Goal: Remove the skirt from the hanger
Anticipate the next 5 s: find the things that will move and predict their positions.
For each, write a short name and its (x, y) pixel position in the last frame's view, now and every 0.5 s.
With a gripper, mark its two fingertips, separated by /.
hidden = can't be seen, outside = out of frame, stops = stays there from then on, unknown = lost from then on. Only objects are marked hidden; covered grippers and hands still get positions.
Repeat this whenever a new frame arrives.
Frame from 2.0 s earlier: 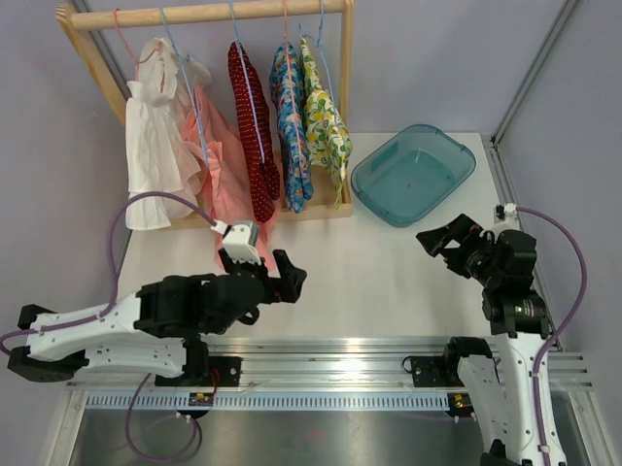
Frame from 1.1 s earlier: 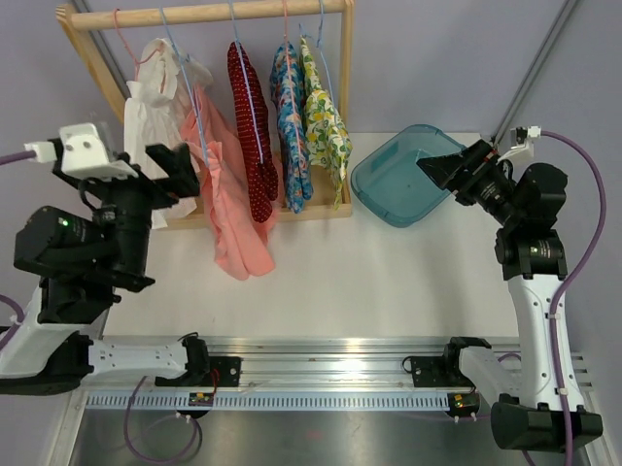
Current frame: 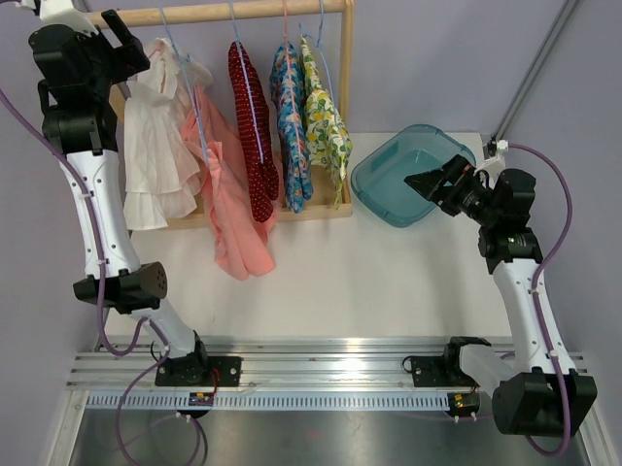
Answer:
white ruffled skirt: (163, 136) (163, 136) (163, 136) (171, 135) (172, 145) (183, 165) (197, 192) (201, 210) (203, 209) (208, 229) (203, 239)
pink wire hanger: (144, 80) (144, 80) (144, 80) (145, 78) (144, 78) (153, 96) (169, 130) (179, 150) (178, 152) (180, 165) (167, 163)
robot's left gripper: (100, 55)/(139, 41) (131, 63)/(156, 54) (139, 62)/(153, 57) (146, 60)/(147, 60) (130, 40)/(131, 40) (155, 75)/(156, 75) (171, 112)/(171, 112) (177, 129)/(178, 129) (173, 131)/(174, 130) (167, 140)/(168, 140) (143, 123)/(144, 123)
robot's right gripper: (407, 179)/(424, 190) (405, 179)/(422, 192) (405, 179)/(422, 192) (405, 179)/(422, 192) (407, 166)/(426, 179) (331, 134)/(359, 130) (201, 229)/(232, 210) (179, 241)/(211, 221) (199, 249)/(200, 249) (213, 254)/(213, 254) (228, 288)/(228, 287)

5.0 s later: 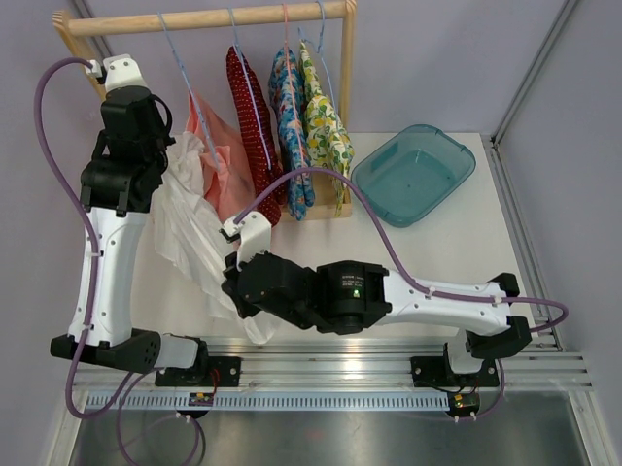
white ruffled skirt: (202, 238) (218, 254) (185, 238) (209, 233) (195, 225) (197, 218) (211, 236) (229, 261) (251, 277) (267, 280) (299, 277)
pink wire hanger: (167, 163) (163, 167) (158, 167) (165, 170) (165, 166) (166, 168) (178, 191) (190, 229) (180, 277) (187, 286) (193, 280)
robot's left gripper: (144, 126)/(145, 126) (148, 134)/(148, 134) (124, 129)/(124, 129) (124, 115)/(124, 115) (140, 120)/(141, 120) (143, 111)/(144, 111) (163, 121)/(163, 120) (201, 188)/(202, 188) (206, 236)/(206, 236) (213, 238)/(214, 238) (216, 237)/(217, 237)
robot's right gripper: (225, 288)/(225, 288) (254, 314)/(255, 314) (297, 374)/(300, 372) (272, 351)/(310, 309) (195, 278)/(237, 244) (183, 269)/(183, 269) (216, 276)/(216, 276) (212, 214)/(212, 214) (265, 223)/(265, 223) (291, 248)/(291, 248) (321, 245)/(321, 245)

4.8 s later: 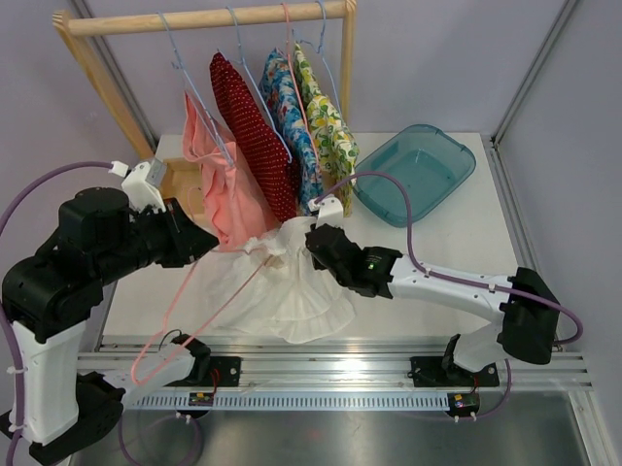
white ruffled skirt: (282, 283) (325, 268) (393, 217) (417, 163) (413, 155) (420, 165) stops
pink wire hanger: (197, 286) (186, 271) (173, 243) (158, 217) (152, 174) (151, 118) (149, 88) (151, 93) (156, 93) (146, 90) (144, 89)
robot's left gripper: (217, 239)/(219, 239) (194, 225)/(194, 225) (160, 213)/(161, 213) (150, 173)/(151, 173) (140, 125)/(141, 124) (142, 71)/(142, 71) (135, 43)/(136, 43) (143, 57)/(145, 56) (109, 77)/(137, 69) (190, 82)/(214, 79) (198, 93)/(209, 91)
robot's right gripper: (316, 244)/(316, 244) (349, 238)/(349, 238) (409, 147)/(409, 147) (473, 70)/(473, 70) (388, 163)/(419, 170) (374, 191)/(401, 201) (371, 199)/(398, 208) (366, 205)/(393, 212) (368, 206)/(396, 214) (373, 207)/(403, 214) (379, 207)/(410, 214)

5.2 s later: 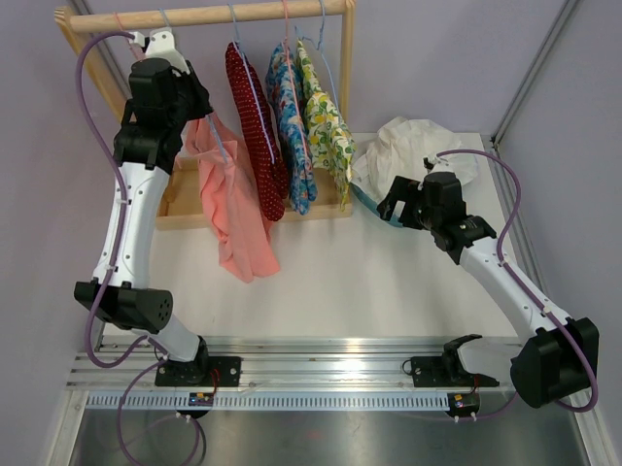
salmon pink skirt: (231, 189) (227, 186) (224, 190) (232, 192) (237, 202) (241, 228) (227, 261) (249, 259) (257, 246) (297, 254) (437, 170)
blue wire hanger: (197, 91) (195, 90) (190, 88) (198, 91) (208, 100) (213, 129) (210, 137) (205, 145) (196, 215) (183, 205) (187, 199)
robot's left gripper: (202, 94)/(207, 93) (201, 96)/(201, 96) (182, 80)/(183, 80) (199, 93)/(199, 93) (206, 97)/(207, 97) (216, 122)/(216, 122) (217, 129)/(217, 129) (206, 131)/(206, 131) (198, 211)/(198, 211) (178, 198)/(178, 198) (186, 193)/(186, 193)
robot's right gripper: (380, 207)/(410, 214) (378, 208)/(408, 213) (303, 172)/(334, 155) (217, 212)/(249, 191) (207, 195)/(227, 183) (214, 198)/(215, 198) (198, 231)/(199, 230) (230, 260)/(230, 259) (280, 195)/(281, 195) (357, 245)/(358, 245) (442, 119)/(443, 119)

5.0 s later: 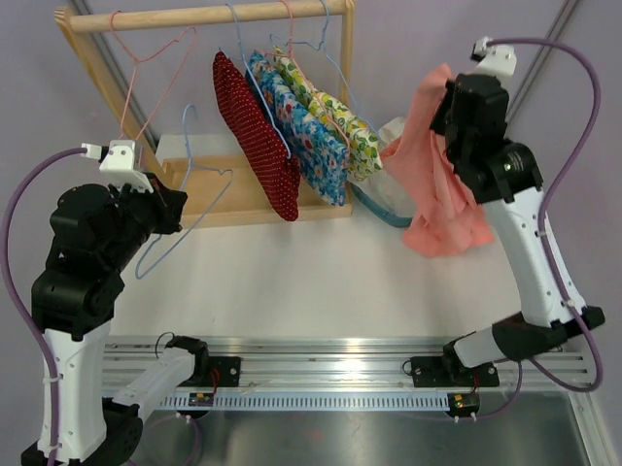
pink wire hanger: (150, 84) (146, 85) (150, 89) (153, 86) (147, 91) (144, 90) (141, 89) (134, 96) (134, 92) (140, 90) (144, 88)
salmon pink skirt: (437, 170) (420, 157) (419, 180) stops
blue wire hanger: (187, 199) (183, 175) (177, 94) (174, 86) stops
red polka-dot skirt: (259, 136) (256, 127) (255, 136) (257, 129) (256, 138) (256, 137) (257, 131) (250, 139) (242, 129) (232, 140) (234, 148)
blue wire hanger: (255, 84) (253, 80) (250, 84) (250, 79) (244, 87) (242, 88) (243, 86) (237, 86) (222, 78) (211, 89) (216, 97)
robot's left gripper: (186, 192)/(186, 192) (181, 170)/(181, 170) (173, 88)/(173, 88) (167, 81)/(167, 81) (149, 106)/(175, 100) (198, 96)/(226, 95) (247, 110)/(263, 109) (248, 111)/(248, 111) (230, 97)/(230, 97) (222, 118)/(222, 118) (229, 127)/(229, 127)
robot's right gripper: (446, 106)/(447, 106) (442, 115)/(446, 116) (398, 200)/(427, 214) (395, 207)/(423, 220) (394, 206)/(423, 219) (397, 210)/(426, 222) (401, 213)/(430, 225) (400, 210)/(430, 221) (310, 161)/(343, 145) (230, 216)/(261, 194) (223, 194)/(239, 184)

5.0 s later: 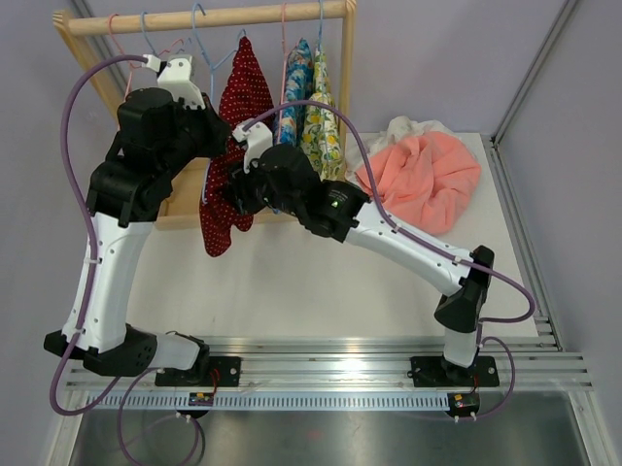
red polka-dot skirt: (234, 149) (231, 151) (264, 229) (359, 219) (442, 175) (411, 156) (393, 169) stops
blue wire hanger: (217, 97) (213, 92) (208, 94) (201, 105) (201, 116) (204, 110) (222, 76) (219, 74) (222, 84) stops
robot's left gripper: (230, 127)/(230, 127) (227, 122)/(227, 122) (213, 113)/(213, 113) (202, 132)/(203, 132) (207, 144)/(208, 144) (213, 136)/(213, 136) (231, 90)/(231, 90) (228, 99)/(228, 99) (219, 112)/(235, 110) (265, 108)/(284, 108) (286, 107)/(305, 108)
robot's right gripper: (224, 194)/(236, 186) (237, 227)/(237, 227) (292, 287)/(292, 287) (371, 187)/(371, 187) (469, 45)/(469, 45) (402, 101)/(432, 112) (384, 185)/(413, 197) (387, 191)/(415, 203) (389, 191)/(417, 202) (393, 200)/(422, 210) (396, 204)/(426, 214)

